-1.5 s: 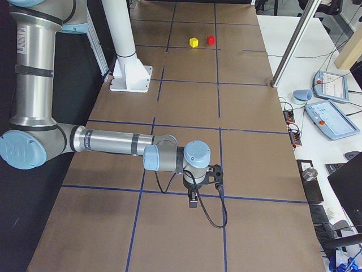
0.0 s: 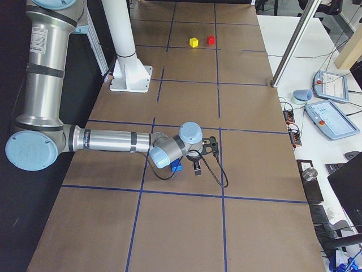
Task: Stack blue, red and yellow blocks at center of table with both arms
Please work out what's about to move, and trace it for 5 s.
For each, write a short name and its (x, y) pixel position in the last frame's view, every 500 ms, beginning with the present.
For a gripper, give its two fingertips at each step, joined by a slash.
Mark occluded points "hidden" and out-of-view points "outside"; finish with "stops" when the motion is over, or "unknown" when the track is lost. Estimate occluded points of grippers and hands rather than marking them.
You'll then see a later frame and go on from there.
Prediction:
blue block: (176, 165) (176, 165) (176, 165) (177, 163) (179, 161) (186, 141) (197, 110) (208, 78) (205, 72) (203, 74) (202, 76)
robot's right gripper: (194, 155)/(198, 172) (183, 153)/(187, 169) (178, 153)/(182, 168) (173, 160)/(177, 175) (174, 161)/(177, 169) (185, 140)/(186, 148) (203, 103)/(204, 110) (207, 77)/(207, 83) (203, 72)/(202, 76) (200, 76)/(200, 81) (199, 74)/(199, 82)

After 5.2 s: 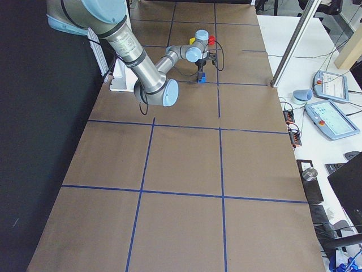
robot's left gripper: outside/(187, 1) outside/(187, 1) outside/(188, 1) outside/(195, 0) outside (202, 0)/(199, 4) (201, 14)/(198, 17) (198, 26)/(196, 30) (197, 32)/(195, 37) (199, 34)/(201, 39) (203, 37)/(207, 42)
robot's right gripper: (200, 73)/(200, 81) (214, 68)/(215, 77) (230, 83)/(232, 94) (230, 119)/(237, 133) (203, 160)/(210, 177) (186, 178)/(189, 197) stops

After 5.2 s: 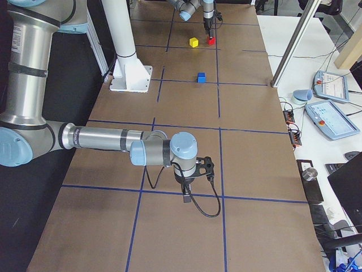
red block: (211, 40) (211, 40) (211, 40) (213, 39) (219, 38) (214, 48) (208, 58) (203, 68) (202, 69) stops
robot's left gripper: (203, 37)/(207, 42) (204, 38)/(208, 44) (206, 40)/(209, 44) (209, 39)/(211, 42) (215, 38)/(217, 42) (212, 49)/(212, 53) (206, 61)/(207, 65) (201, 67)/(202, 72) (200, 68)/(200, 73) stops

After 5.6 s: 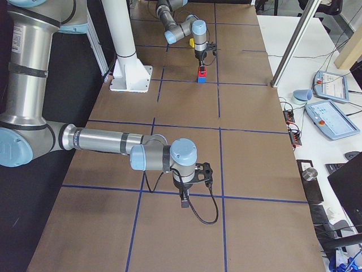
robot's left gripper: (200, 71)/(200, 76) (199, 70)/(200, 76) (201, 65)/(202, 73) (203, 50)/(203, 57) (202, 34)/(199, 40) (194, 28)/(194, 34) (191, 30)/(194, 36) (191, 38)/(195, 43) (189, 42)/(193, 47) (189, 45)/(191, 48) (190, 46)/(192, 49)

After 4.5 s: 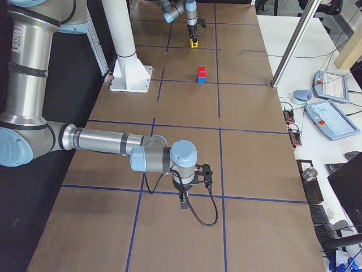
yellow block: (193, 42) (195, 47) (196, 52) (200, 58) (203, 64) stops
robot's left gripper: (189, 45)/(191, 48) (190, 46)/(192, 50) (192, 54)/(194, 58) (197, 61)/(198, 65) (200, 66)/(202, 70) stops

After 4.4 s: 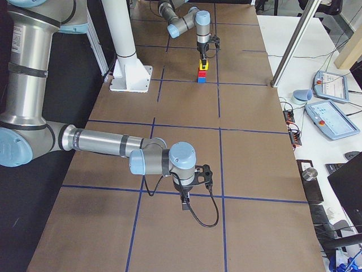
robot's left gripper: (200, 66)/(201, 70) (200, 66)/(202, 70) (200, 64)/(202, 70) (203, 57)/(204, 64) (207, 38)/(206, 45) (209, 16)/(206, 22) (202, 0)/(200, 6) outside/(196, 1) outside/(192, 1) stops

